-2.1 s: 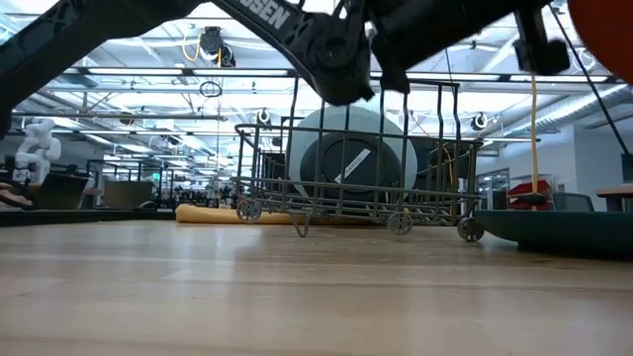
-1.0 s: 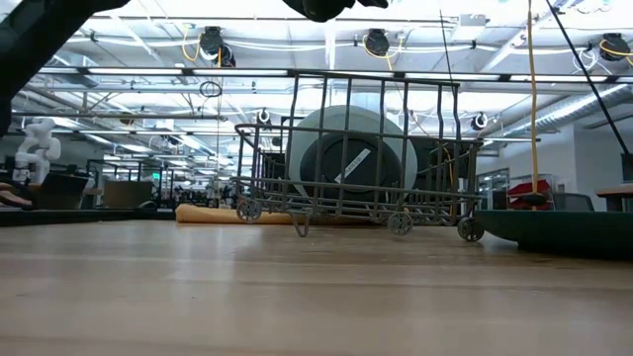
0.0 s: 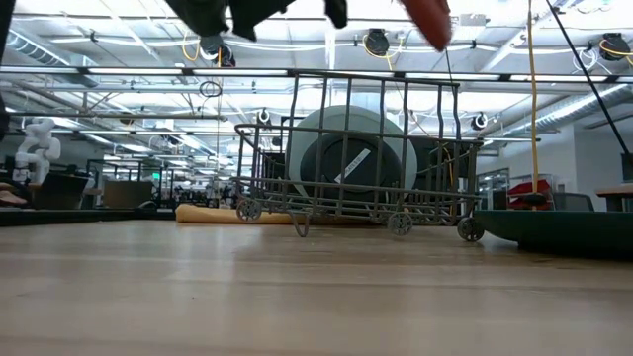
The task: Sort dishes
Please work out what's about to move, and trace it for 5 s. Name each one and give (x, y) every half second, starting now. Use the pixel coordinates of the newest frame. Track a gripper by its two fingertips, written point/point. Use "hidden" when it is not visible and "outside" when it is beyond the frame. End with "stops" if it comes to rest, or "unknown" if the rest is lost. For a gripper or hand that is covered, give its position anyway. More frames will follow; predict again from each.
red plate: (422, 2) (352, 44) (328, 47) (333, 31) (340, 20) (347, 11) (351, 6) (352, 20) (355, 53) (358, 88) (359, 130)
robot's left gripper: outside (308, 2)/(308, 2) outside outside outside outside outside outside outside (282, 12)/outside (286, 39)/(277, 23)
robot's right gripper: outside outside outside outside outside/(392, 3) outside outside outside outside (377, 71)/(376, 73) (377, 108)/(376, 110)

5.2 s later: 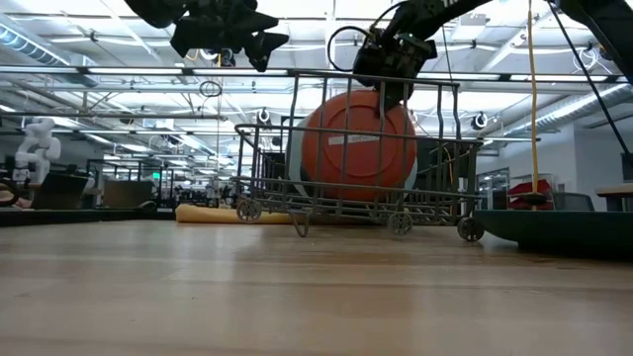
red plate: (359, 146) (357, 155) (357, 153) (357, 153) (357, 159) (358, 170) stops
dark teal plate: (582, 231) (582, 231) (582, 231) (582, 231) (582, 231) (582, 231) (582, 231) (582, 231) (582, 231) (582, 231) (580, 203)
robot's left gripper: (288, 37)/(277, 22) (287, 42)/(277, 27) (286, 43)/(276, 28) (285, 44)/(275, 29) (286, 44)/(275, 28) (290, 37)/(278, 20) (295, 41)/(285, 24) (300, 34)/(288, 16) (306, 36)/(295, 18) (311, 35)/(301, 17) (312, 33)/(301, 15)
robot's right gripper: (376, 114)/(375, 117) (371, 125)/(370, 128) (362, 99)/(356, 114) (355, 74)/(349, 87) (360, 97)/(358, 100) (350, 131)/(350, 131) (372, 69)/(372, 70) (452, 70)/(451, 76) (546, 178)/(547, 187) (543, 212)/(543, 215) (564, 246)/(561, 247)

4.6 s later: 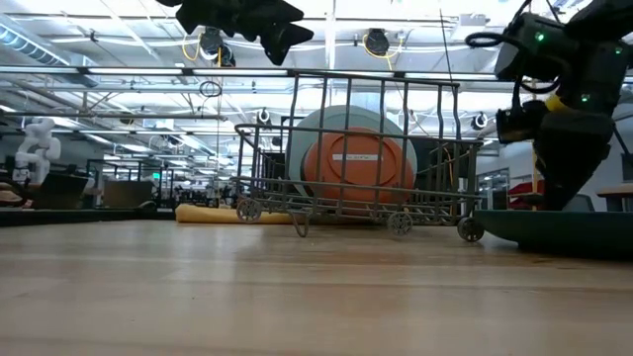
dark teal plate: (582, 231) (580, 196) (570, 107) (544, 27) (471, 0) (436, 0) (423, 0) (400, 0) (377, 9) (361, 24) (349, 7)
robot's left gripper: (311, 35)/(301, 17) (312, 33)/(301, 14) (312, 32)/(302, 14) (314, 31)/(304, 15) outside outside/(357, 11) outside/(358, 8) (351, 26)/(351, 26) (343, 41)/(343, 41) (325, 57)/(325, 57) (297, 12)/(297, 12)
robot's right gripper: (547, 217)/(547, 220) (561, 248)/(559, 249) (538, 210)/(538, 210) (520, 63)/(520, 64) (456, 14)/(456, 14) (428, 44)/(428, 44) (421, 47)/(421, 47) (402, 37)/(403, 44) outside outside outside

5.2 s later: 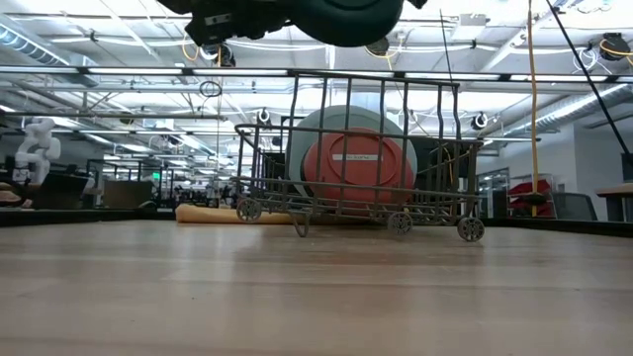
dark teal plate: (345, 0) (355, 3) (359, 47) (363, 92) (363, 124) (362, 136) (364, 143) (366, 150) (364, 158) (361, 167) (360, 170)
robot's left gripper: (291, 5)/(291, 5) (301, 15)/(300, 15) (300, 55)/(291, 51) (294, 58)/(286, 53) (284, 70)/(275, 63) (283, 72)/(273, 64) (283, 71)/(273, 64) (282, 67)/(271, 59) (281, 68)/(270, 59) (287, 63)/(277, 54) (317, 24)/(316, 19)
robot's right gripper: outside outside outside (376, 64)/(375, 66) (374, 93)/(373, 96) (374, 108)/(373, 111) (375, 119)/(373, 126) (362, 101)/(357, 119) (361, 70)/(357, 86) (360, 67)/(355, 80) (352, 4)/(352, 4)

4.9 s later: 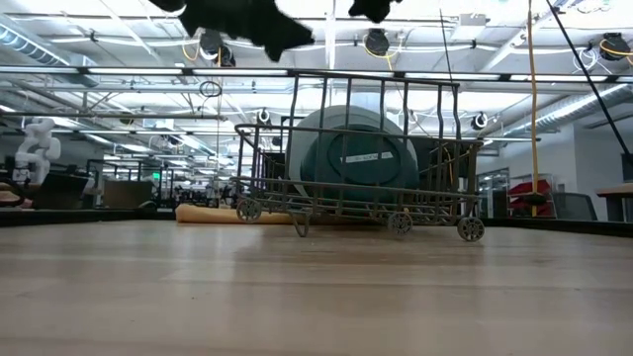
robot's left gripper: (312, 44)/(309, 36) outside (228, 37)/(228, 36) (185, 72)/(185, 72) (171, 88)/(171, 88) (167, 112)/(167, 112) stops
robot's right gripper: (349, 17)/(349, 18) outside (458, 28)/(458, 28) (484, 63)/(484, 63) (495, 88)/(495, 88) stops

